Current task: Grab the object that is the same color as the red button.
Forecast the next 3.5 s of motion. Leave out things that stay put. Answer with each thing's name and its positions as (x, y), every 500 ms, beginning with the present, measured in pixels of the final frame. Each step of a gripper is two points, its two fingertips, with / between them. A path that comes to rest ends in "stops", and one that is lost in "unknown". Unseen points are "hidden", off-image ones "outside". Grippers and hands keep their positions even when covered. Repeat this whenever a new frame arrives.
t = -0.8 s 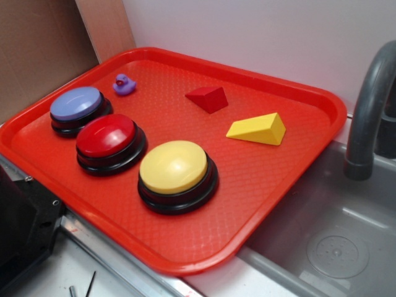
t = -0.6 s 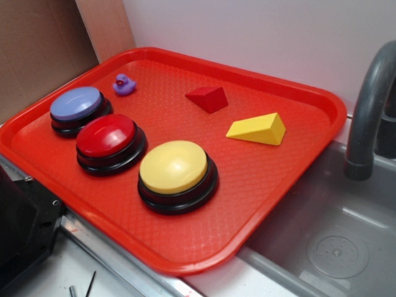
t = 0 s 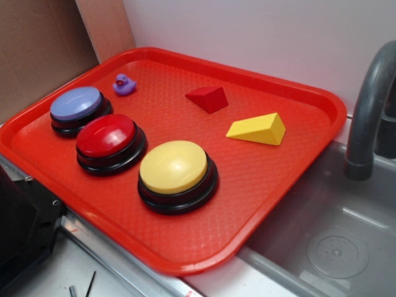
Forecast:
red wedge block: (209, 99) (209, 99) (209, 99) (211, 98) (217, 94) (199, 70) (169, 22) hidden
robot's right gripper: outside (122, 33)/(178, 14) (176, 81)/(220, 60) (199, 106)/(238, 89) (209, 108)/(238, 95) (198, 92)/(233, 83) (160, 34)/(199, 29) outside

